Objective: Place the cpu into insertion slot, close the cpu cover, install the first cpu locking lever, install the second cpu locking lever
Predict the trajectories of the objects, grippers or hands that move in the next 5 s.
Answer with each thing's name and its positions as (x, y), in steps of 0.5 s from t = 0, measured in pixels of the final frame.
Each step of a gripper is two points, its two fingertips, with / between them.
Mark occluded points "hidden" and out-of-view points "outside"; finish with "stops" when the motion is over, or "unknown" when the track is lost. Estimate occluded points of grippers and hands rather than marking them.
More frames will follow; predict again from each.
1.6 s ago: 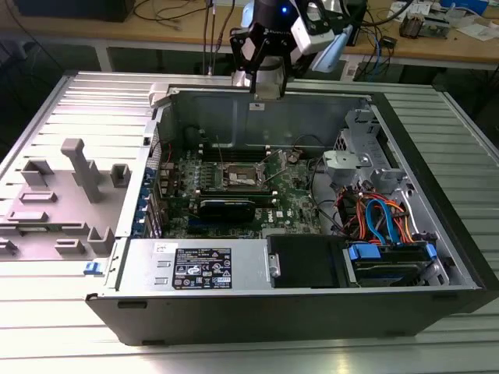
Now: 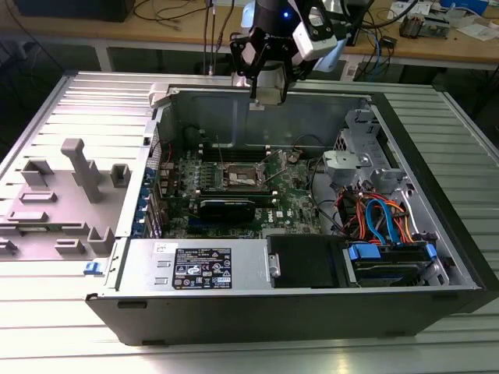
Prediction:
silver CPU chip: (268, 96) (269, 97) (269, 99) (269, 101) (268, 103) (268, 105) (269, 107) (269, 108) (269, 108) (267, 109) (264, 110)
gripper: (280, 98)/(255, 97) (281, 99)/(255, 97) (281, 102)/(255, 99) (282, 104)/(256, 101) (282, 106)/(257, 101) (282, 108)/(257, 103) (282, 110)/(258, 104) stops

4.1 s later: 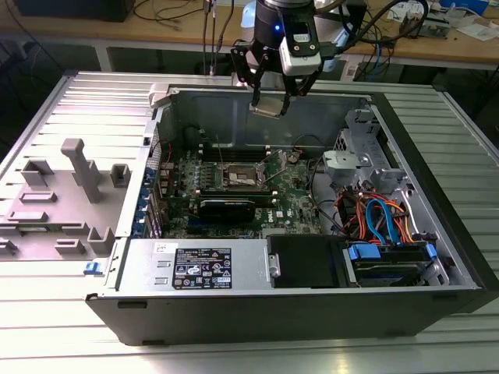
silver CPU chip: (269, 108) (266, 109) (264, 110) (261, 112) (260, 112) stops
gripper: (282, 111)/(257, 105) (282, 112)/(258, 105) (282, 113)/(258, 106) (277, 115)/(253, 108) (274, 116)/(250, 108) (274, 116)/(250, 108) (274, 116)/(250, 108) (273, 117)/(250, 108) (273, 118)/(250, 109) stops

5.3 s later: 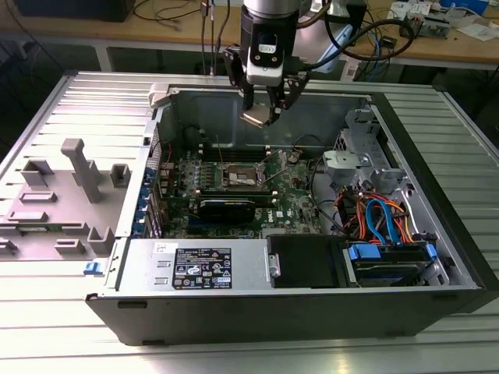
silver CPU chip: (258, 115) (257, 118) (256, 120) (256, 124) (255, 128) (255, 131) (255, 132) (255, 132) (255, 133) stops
gripper: (271, 121)/(249, 111) (270, 124)/(249, 113) (268, 127)/(248, 115) (267, 132)/(249, 120) (266, 137)/(250, 123) (266, 140)/(251, 126) (266, 140)/(251, 126) (266, 140)/(251, 126) (266, 140)/(251, 126) (265, 142)/(251, 127) (264, 146)/(252, 131)

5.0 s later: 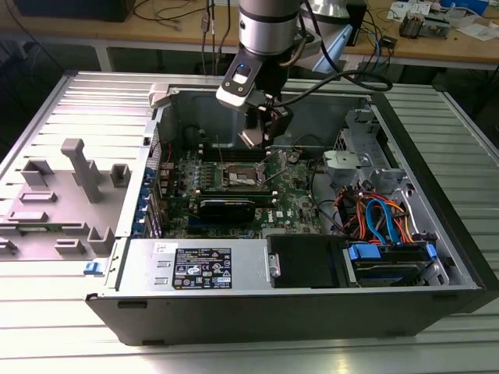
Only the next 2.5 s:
silver CPU chip: (254, 136) (253, 141) (251, 144) stops
gripper: (264, 146)/(252, 131) (262, 150)/(252, 134) (261, 154)/(252, 138) stops

